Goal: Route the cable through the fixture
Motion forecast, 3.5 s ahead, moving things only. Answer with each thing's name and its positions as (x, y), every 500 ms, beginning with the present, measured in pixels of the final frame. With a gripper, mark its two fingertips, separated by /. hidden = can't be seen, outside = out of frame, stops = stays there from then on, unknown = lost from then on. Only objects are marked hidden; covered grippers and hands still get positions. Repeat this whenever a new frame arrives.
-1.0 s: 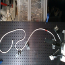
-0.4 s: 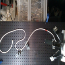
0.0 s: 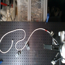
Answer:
robot's right gripper: (56, 44)/(56, 44) (55, 45)/(55, 44) (53, 44)/(53, 43) (51, 46)/(51, 45) (51, 46)/(51, 46) (51, 46)/(51, 45) (51, 44)/(51, 43) (49, 43)/(49, 42)

